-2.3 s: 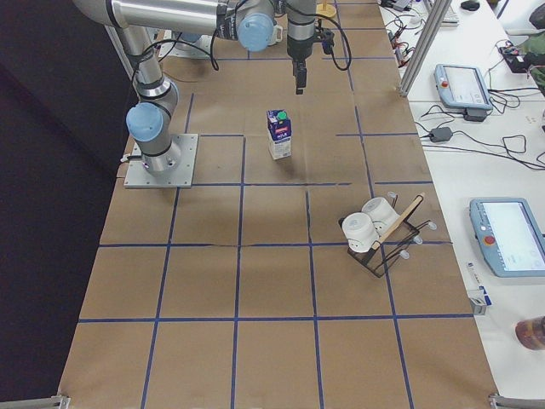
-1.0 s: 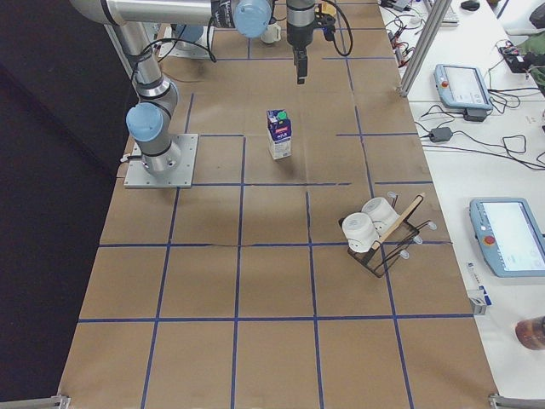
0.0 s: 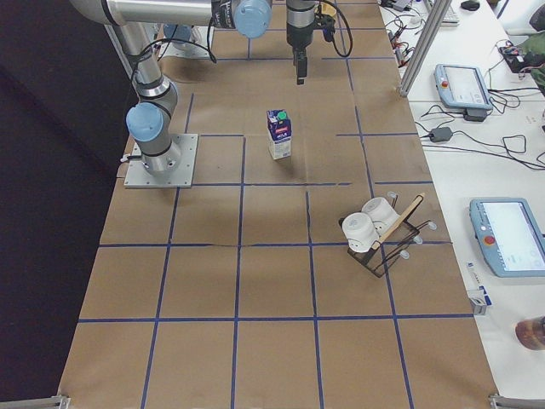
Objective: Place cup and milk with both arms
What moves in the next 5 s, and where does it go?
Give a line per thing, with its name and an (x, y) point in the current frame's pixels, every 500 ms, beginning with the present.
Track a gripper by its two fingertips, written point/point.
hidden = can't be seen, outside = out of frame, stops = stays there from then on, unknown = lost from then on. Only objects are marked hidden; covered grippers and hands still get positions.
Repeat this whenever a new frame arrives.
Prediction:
left gripper: (301, 84)/(301, 77) (297, 88)/(297, 80) (293, 91)/(293, 84) (291, 93)/(291, 86) (292, 92)/(292, 84) (293, 91)/(293, 83) (293, 90)/(293, 83) (294, 93)/(294, 85) (294, 96)/(295, 89) (291, 106)/(291, 98) (287, 117)/(286, 109)

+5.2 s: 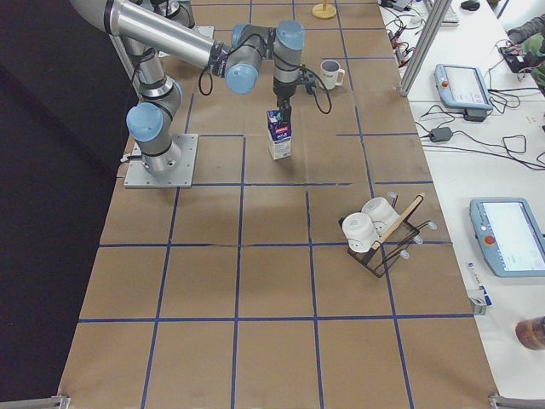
blue and white milk carton: (279, 134) (279, 134) (281, 133) (285, 130) (305, 111) (329, 87) (332, 85) (334, 84) stops
left gripper: (285, 122)/(284, 113) (287, 124)/(284, 116) (289, 123)/(286, 116) (292, 119)/(289, 113) (312, 99)/(310, 92) (337, 73)/(337, 67) (340, 72)/(339, 66) (343, 70)/(342, 64) (344, 66)/(343, 59) (343, 58)/(342, 51) (330, 63)/(326, 49)

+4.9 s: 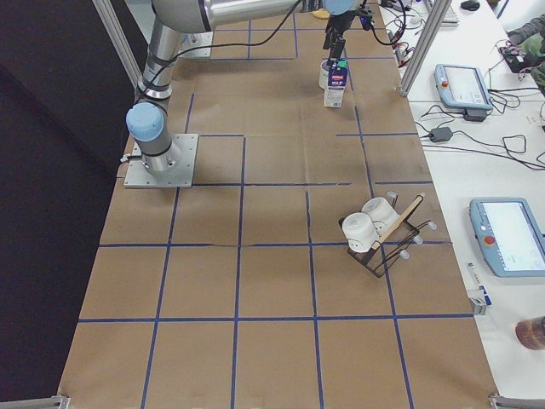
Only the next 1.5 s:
left gripper: (332, 62)/(327, 49) (317, 69)/(313, 57) (302, 75)/(300, 65) (286, 82)/(286, 74)

